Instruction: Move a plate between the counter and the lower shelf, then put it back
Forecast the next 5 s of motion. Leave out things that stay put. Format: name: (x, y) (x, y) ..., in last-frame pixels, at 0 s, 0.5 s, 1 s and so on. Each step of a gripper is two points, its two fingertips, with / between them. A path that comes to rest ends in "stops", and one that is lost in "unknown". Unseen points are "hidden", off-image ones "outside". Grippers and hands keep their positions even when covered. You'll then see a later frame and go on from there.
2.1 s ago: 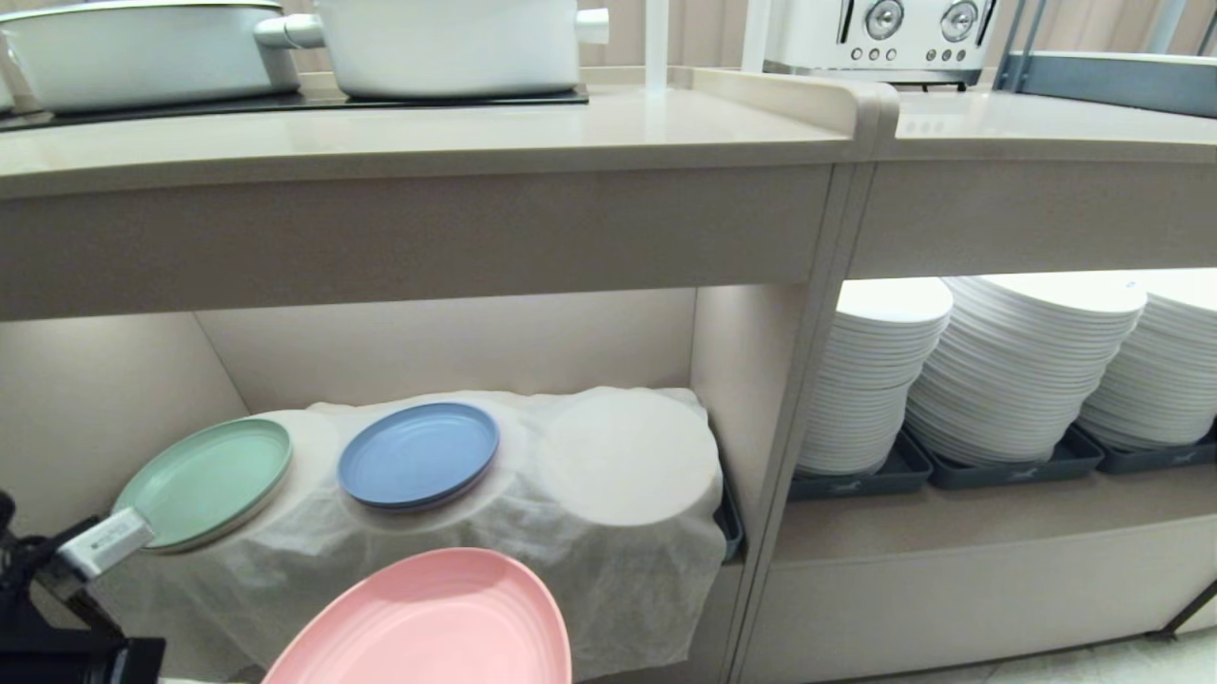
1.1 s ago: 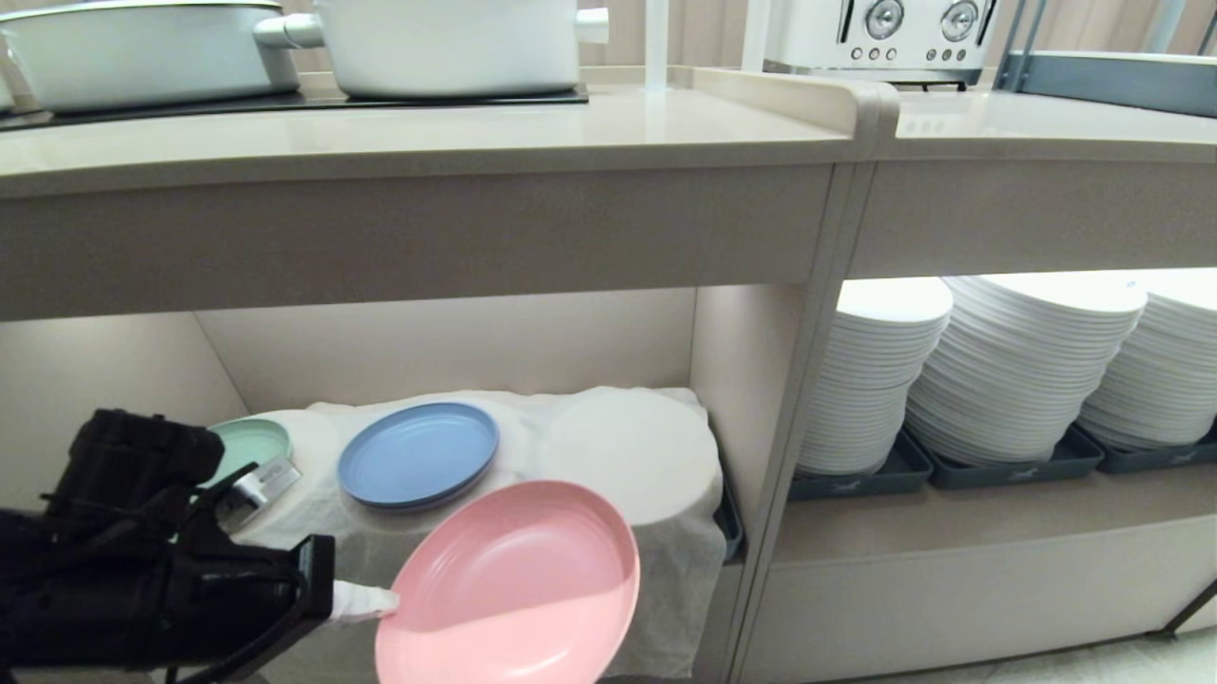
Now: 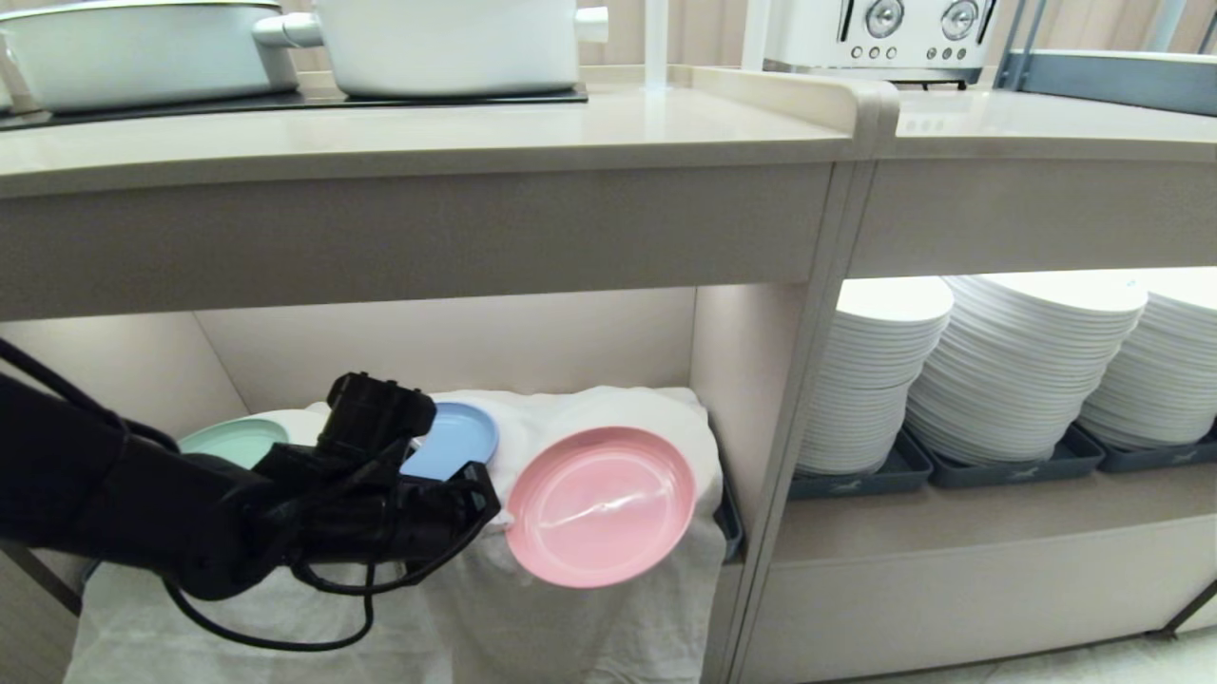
pink plate: (599, 507) (614, 483) (625, 466) (635, 450) stops
robot's left gripper: (508, 524)/(510, 521) (531, 499)/(533, 497) (551, 479)/(554, 476) (559, 469)/(561, 467) (565, 467)/(567, 465) (566, 467)/(568, 465) (560, 470)/(568, 463) (546, 482)/(585, 448) (540, 472)/(591, 427) (538, 469)/(578, 434) (542, 471)/(544, 470)

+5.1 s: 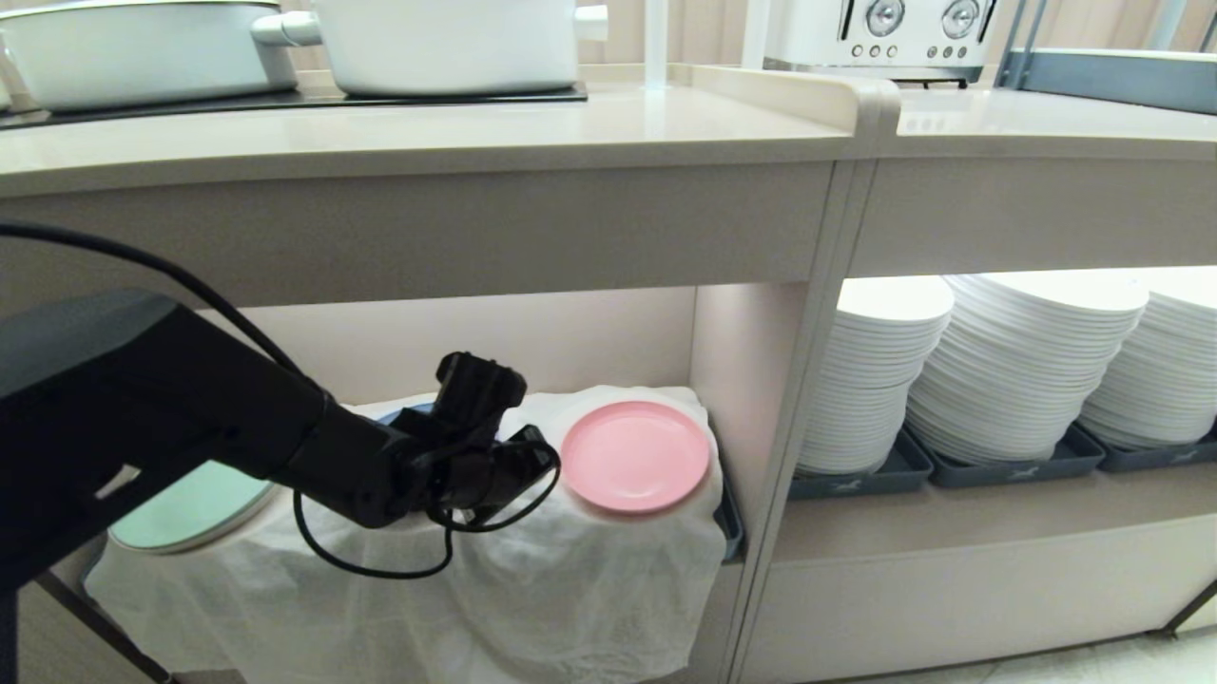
robot's left gripper: (539, 476)/(541, 475) (503, 513)/(505, 511) (450, 532)/(452, 530) (396, 512)/(398, 511) (284, 582)/(287, 583) (148, 676)/(152, 677) outside outside stops

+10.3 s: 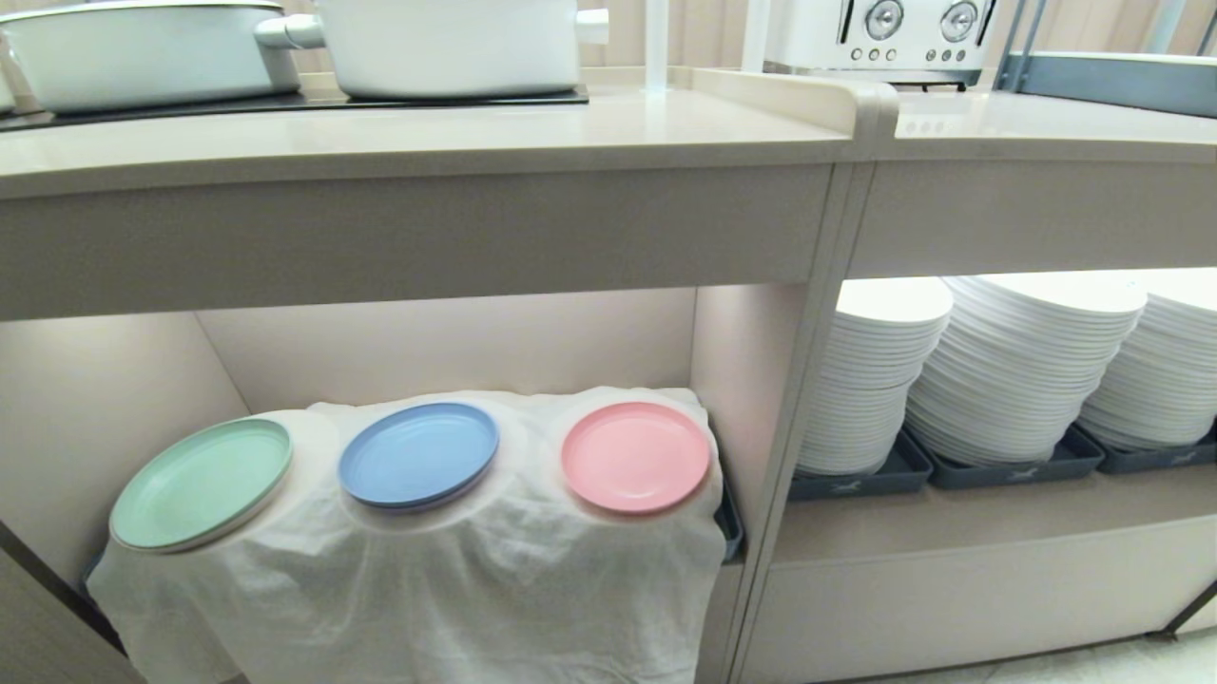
pink plate: (635, 456) (635, 456) (634, 458) (598, 458) (566, 459) stops

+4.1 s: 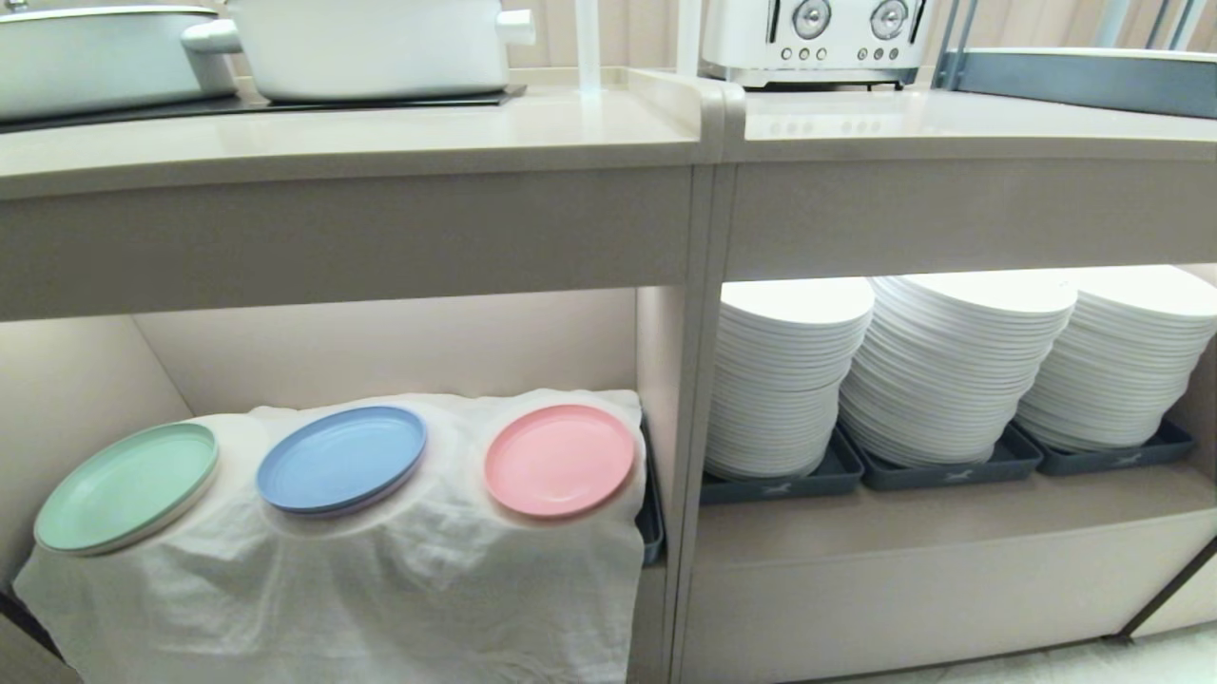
robot's left gripper: outside outside outside outside outside outside (83, 677)/(87, 678) (150, 671)/(154, 672) (210, 635)/(214, 636) (296, 612)/(299, 613) (378, 563)/(381, 563)

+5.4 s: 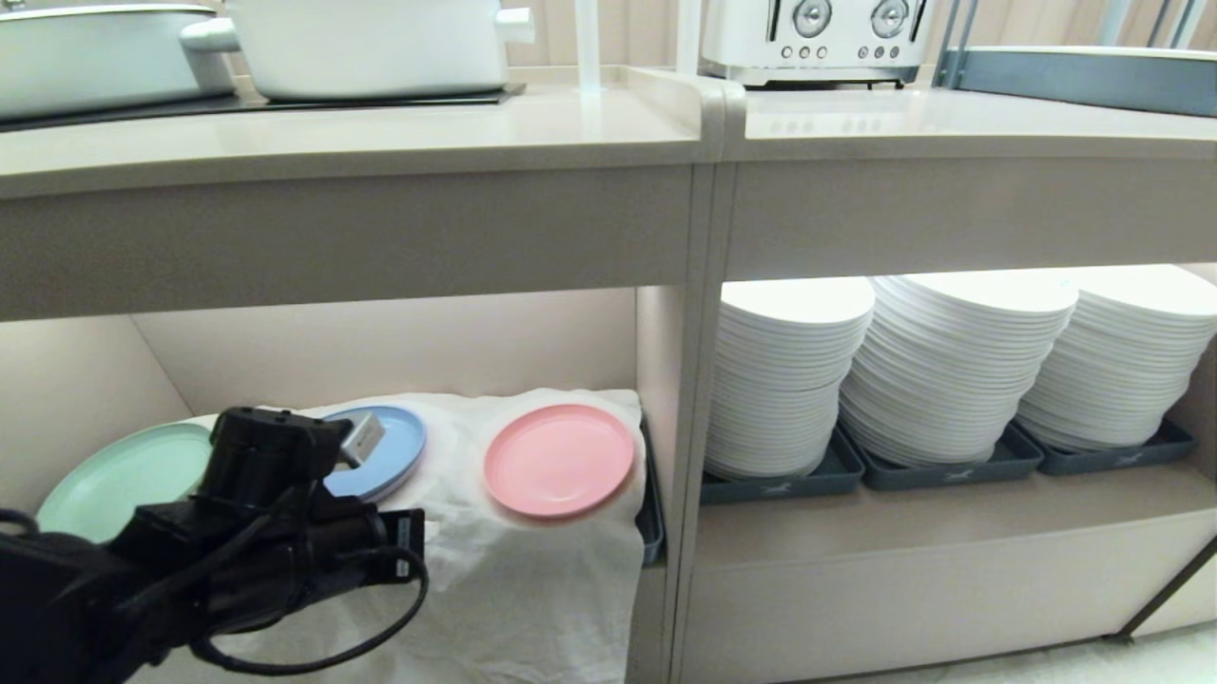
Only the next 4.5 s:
robot's left gripper: (431, 530)/(433, 529) (458, 515)/(461, 514) (482, 489)/(484, 489) (488, 491)/(491, 490) (469, 489)/(517, 473) (465, 489)/(530, 467) (472, 483)/(542, 460) (474, 485)/(546, 462) (481, 475)/(552, 452) (482, 479)/(553, 457)

